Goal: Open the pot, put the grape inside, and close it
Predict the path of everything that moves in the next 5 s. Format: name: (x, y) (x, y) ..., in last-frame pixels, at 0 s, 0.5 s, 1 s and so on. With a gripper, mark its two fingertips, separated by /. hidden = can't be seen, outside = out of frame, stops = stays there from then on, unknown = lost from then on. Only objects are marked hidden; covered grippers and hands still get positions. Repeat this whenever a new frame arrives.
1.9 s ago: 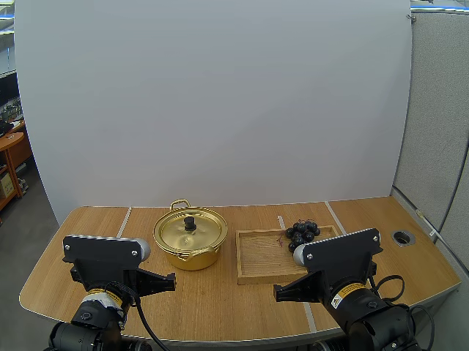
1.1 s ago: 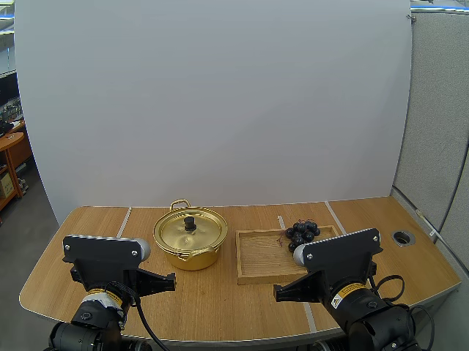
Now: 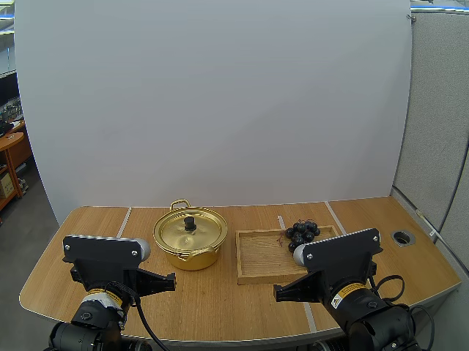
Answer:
left gripper: (123, 262)/(128, 262) (114, 246)/(118, 246) (81, 194)/(86, 194) (84, 187)/(90, 187) (130, 166)/(134, 167) (158, 164)/(161, 165) (173, 173)/(176, 174) (185, 185)/(190, 187) (185, 205)/(197, 212) (183, 219)/(196, 230) (185, 222)/(197, 231)
right gripper: (314, 265)/(319, 264) (319, 249)/(324, 249) (341, 197)/(346, 196) (348, 192)/(355, 192) (321, 189)/(328, 188) (305, 190)/(321, 188) (296, 195)/(328, 192) (289, 200)/(333, 195) stops

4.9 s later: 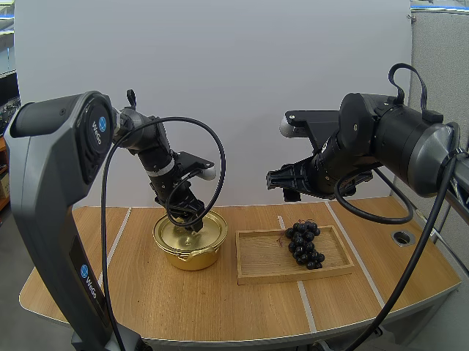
gold pot lid with black knob: (190, 230) (191, 230) (185, 171) (180, 112) hidden hidden hidden hidden hidden hidden hidden
left gripper: (185, 222)/(198, 231) (188, 224)/(195, 230) (182, 163)/(191, 170) (177, 102)/(187, 110) outside outside outside outside outside outside outside
right gripper: (289, 200)/(333, 195) (289, 200)/(333, 195) (289, 200)/(333, 195) (289, 200)/(333, 195) (289, 205)/(329, 201) (291, 209)/(325, 206) (292, 223)/(323, 221) (289, 229)/(318, 227) (288, 232)/(315, 231) (286, 235)/(312, 235) (280, 243)/(304, 242)

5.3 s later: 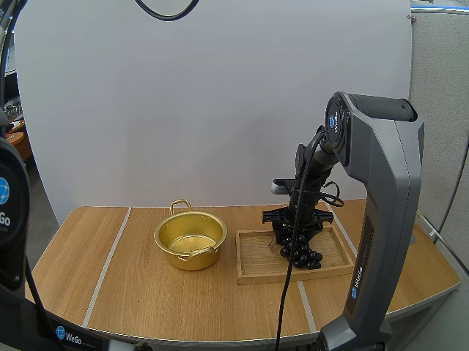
bunch of dark grapes: (300, 248) (299, 245) (281, 201) (233, 185) (193, 203) (191, 224) (192, 229) (193, 235) stops
right gripper: (279, 243)/(303, 242) (284, 237)/(302, 235) (271, 186)/(289, 186) (219, 169)/(238, 166) (177, 189)/(197, 184) (175, 212)/(193, 208) (178, 223)/(196, 219) (181, 233)/(199, 230) (178, 234)/(202, 230) (173, 221)/(204, 214) (173, 185)/(205, 176)

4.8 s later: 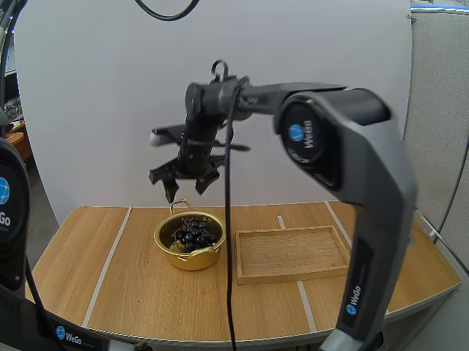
gold pot lid with black knob: hidden hidden hidden hidden hidden hidden hidden (159, 17) (166, 58) (178, 128) (189, 197)
left gripper: outside outside outside outside outside outside outside (148, 7)/(160, 13) (156, 49)/(168, 55) (171, 119)/(181, 125) (185, 189)/(193, 195)
right gripper: (170, 203)/(200, 195) (182, 165)/(218, 156) (221, 168)/(264, 157) (272, 193)/(317, 183) (273, 210)/(319, 200) (277, 239)/(323, 225) (277, 249)/(323, 234) stops

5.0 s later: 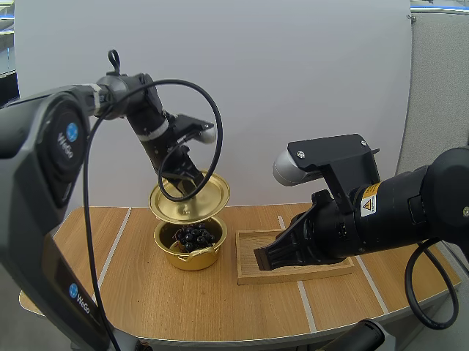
gold pot lid with black knob: (189, 197) (190, 212) (191, 226) (191, 227) (193, 227) (193, 227) (193, 227) (193, 227) (190, 228) stops
left gripper: (185, 189)/(193, 195) (186, 206)/(194, 211) (186, 220)/(194, 226) (187, 221)/(195, 227) (181, 219)/(200, 236) (179, 209)/(198, 226) (179, 204)/(200, 220) (184, 213)/(200, 225) (185, 220)/(195, 227) stops

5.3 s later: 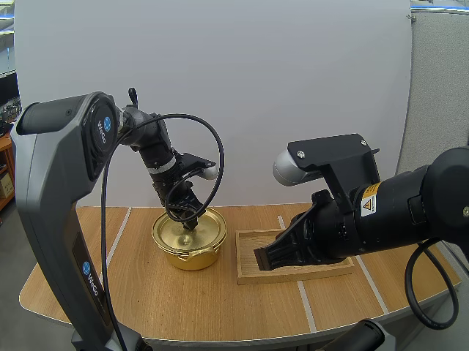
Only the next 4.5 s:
left gripper: (185, 224)/(193, 230) (186, 224)/(194, 230) (183, 207)/(194, 215) (180, 189)/(194, 199) (175, 185)/(190, 197) (166, 201)/(182, 213) (150, 230)/(171, 246) (133, 243)/(154, 257) (111, 225)/(138, 234) (92, 205)/(124, 208)
right gripper: (277, 252)/(322, 236) (277, 252)/(322, 236) (277, 252)/(322, 236) (277, 252)/(322, 236) (277, 252)/(322, 236) (277, 252)/(322, 236) (278, 252)/(323, 236) (289, 247)/(319, 237) (315, 227)/(331, 222) (342, 200)/(348, 199)

